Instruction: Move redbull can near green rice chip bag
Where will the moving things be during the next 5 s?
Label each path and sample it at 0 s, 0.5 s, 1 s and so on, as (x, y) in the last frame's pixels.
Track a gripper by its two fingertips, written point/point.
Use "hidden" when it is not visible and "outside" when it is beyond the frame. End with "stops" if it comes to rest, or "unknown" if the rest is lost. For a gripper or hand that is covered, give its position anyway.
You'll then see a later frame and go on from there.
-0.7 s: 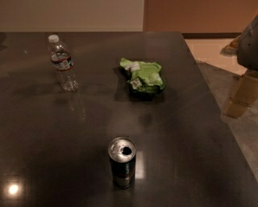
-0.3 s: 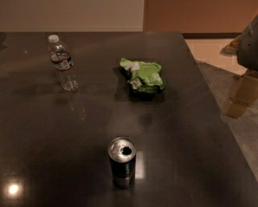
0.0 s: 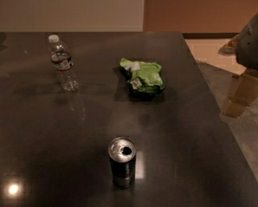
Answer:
redbull can: (123, 162) (123, 162) (123, 162) (123, 162) (123, 162) (123, 162) (123, 162) (122, 161) (122, 158) (129, 141) (141, 116)
robot gripper: (219, 53)/(223, 120) (203, 59)/(213, 126) (177, 75)/(195, 143) (147, 96)/(174, 166) (131, 107)/(163, 180) (122, 113)/(157, 190) (112, 119)/(152, 201) (110, 130)/(135, 190) (112, 139)/(122, 169) (121, 121)/(128, 148) (135, 97)/(138, 120)

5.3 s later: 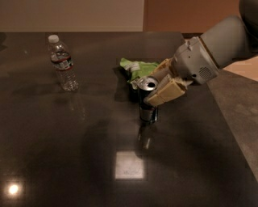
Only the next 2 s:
redbull can: (148, 99) (155, 92) (158, 89) (159, 91) (159, 92)
robot gripper: (144, 81)/(146, 101) (152, 74)/(152, 91) (157, 72)/(155, 88) (158, 74)/(156, 90) (160, 76)/(156, 91)

